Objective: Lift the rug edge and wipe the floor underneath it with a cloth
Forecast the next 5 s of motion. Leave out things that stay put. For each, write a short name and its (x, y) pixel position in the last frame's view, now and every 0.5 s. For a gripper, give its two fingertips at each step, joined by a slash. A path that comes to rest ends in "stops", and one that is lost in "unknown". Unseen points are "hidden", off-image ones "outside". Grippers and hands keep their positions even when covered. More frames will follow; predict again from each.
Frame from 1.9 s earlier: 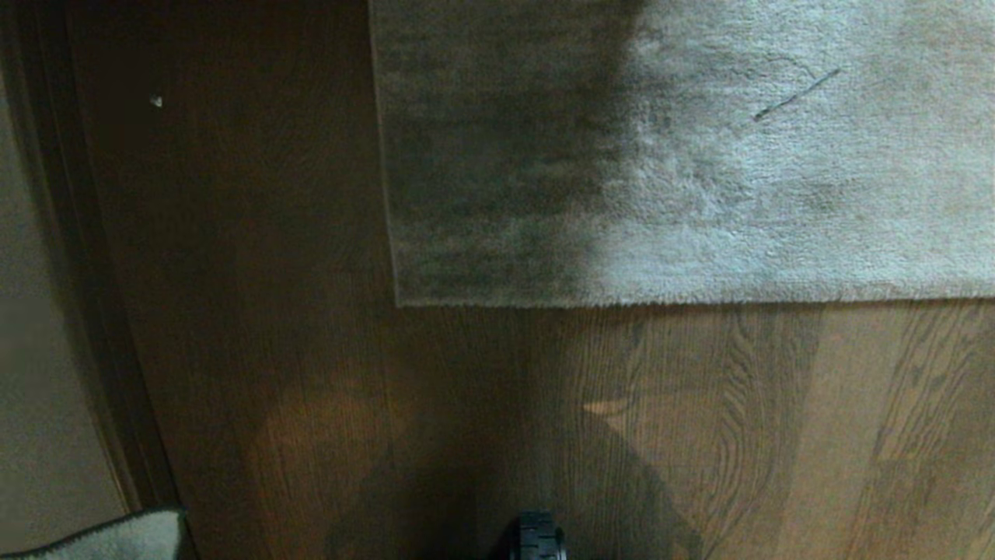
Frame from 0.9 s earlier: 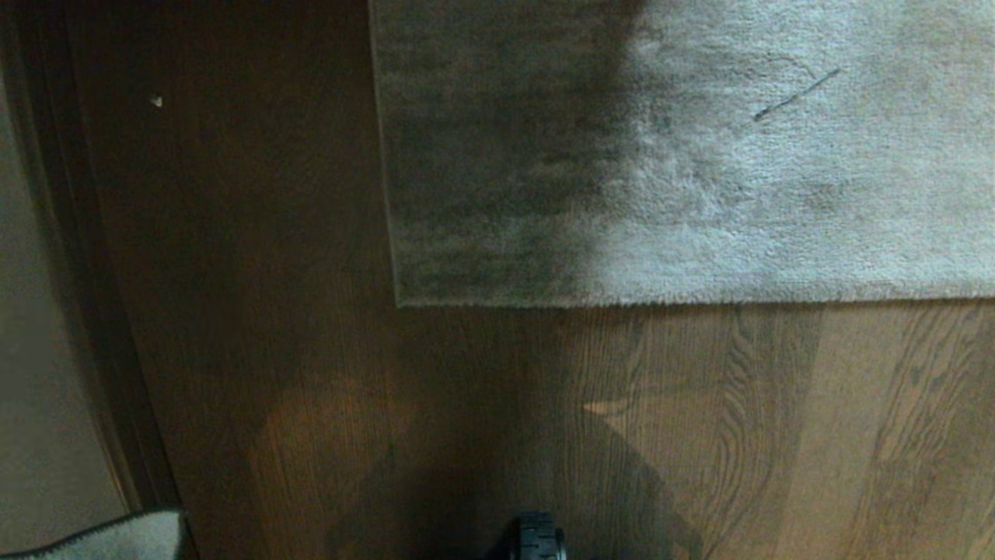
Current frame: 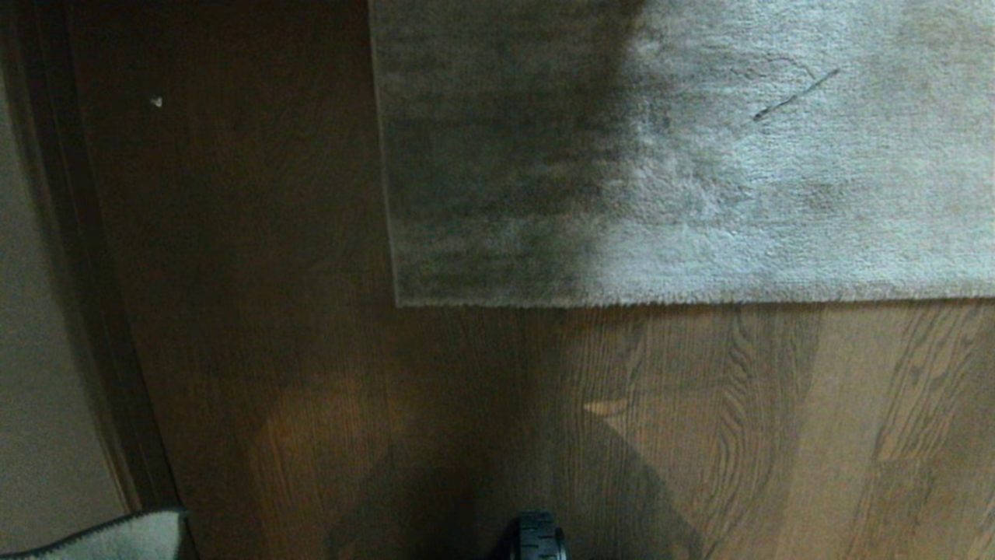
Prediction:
light grey cloth: (121, 544) (121, 544) (121, 544) (121, 544) (121, 544) (119, 535) (171, 467) (231, 399) (269, 359) (295, 338) (300, 331)
robot's left gripper: outside outside outside outside outside outside (144, 467)/(167, 470) (233, 370)/(251, 371) (258, 339)/(275, 339) (264, 338)/(307, 337) (255, 343)/(316, 341)

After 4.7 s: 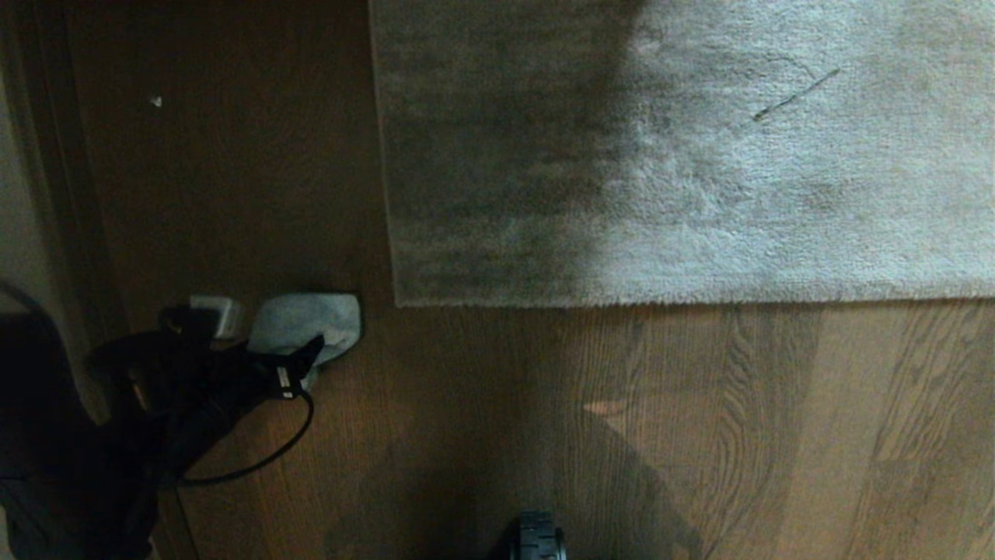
robot's left gripper: (265, 339)/(317, 339) (243, 341)/(310, 339) (203, 355)/(275, 353) (181, 353)/(186, 353) (98, 444)/(101, 444) outside outside stops

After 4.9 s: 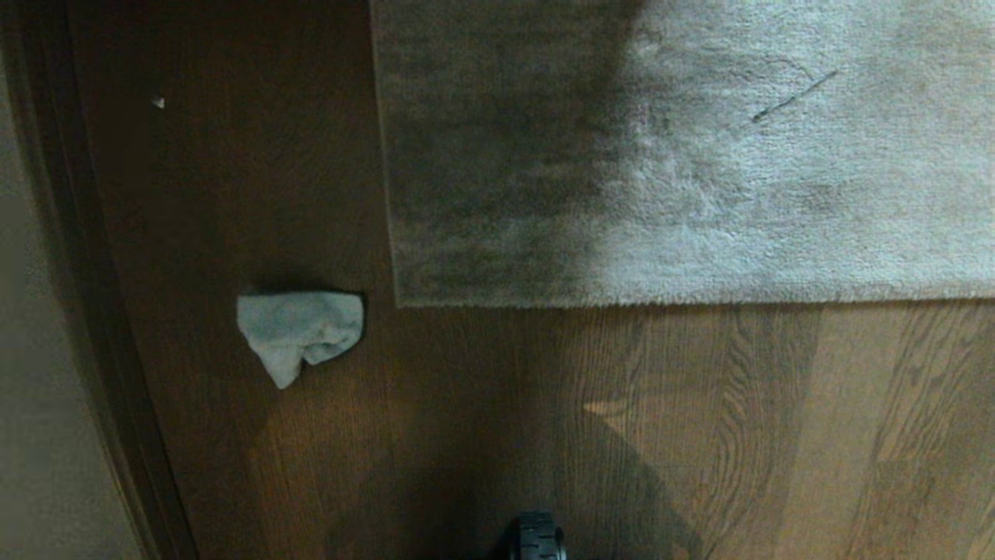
light grey cloth: (297, 330) (313, 343) (329, 356) (343, 370) (355, 386) (361, 400) (368, 417) (373, 435) (377, 455) (379, 476) (382, 497)

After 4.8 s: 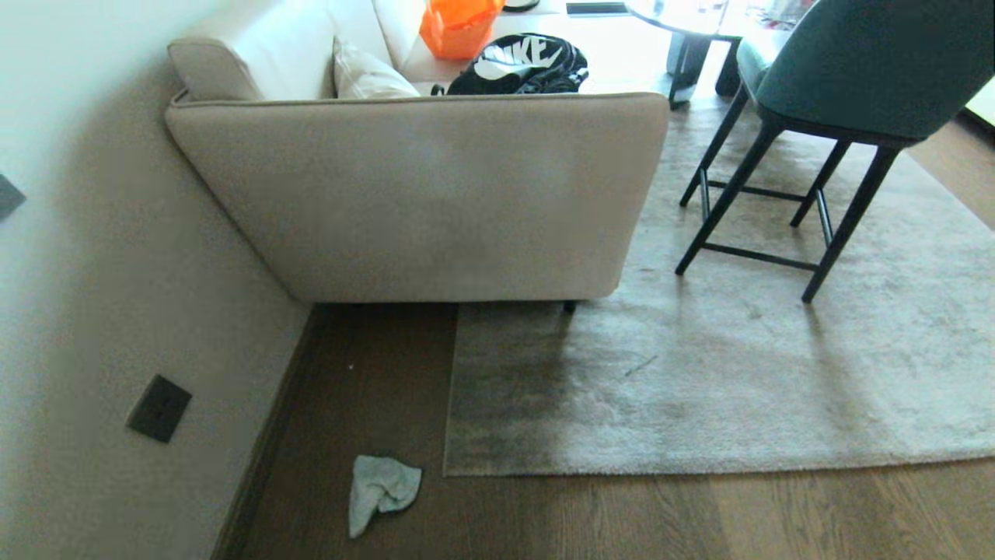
light grey cloth: (381, 488) (383, 508) (384, 525) (386, 527) (386, 527) (386, 527) (389, 532) (395, 539) (400, 547) (406, 552) (410, 556)

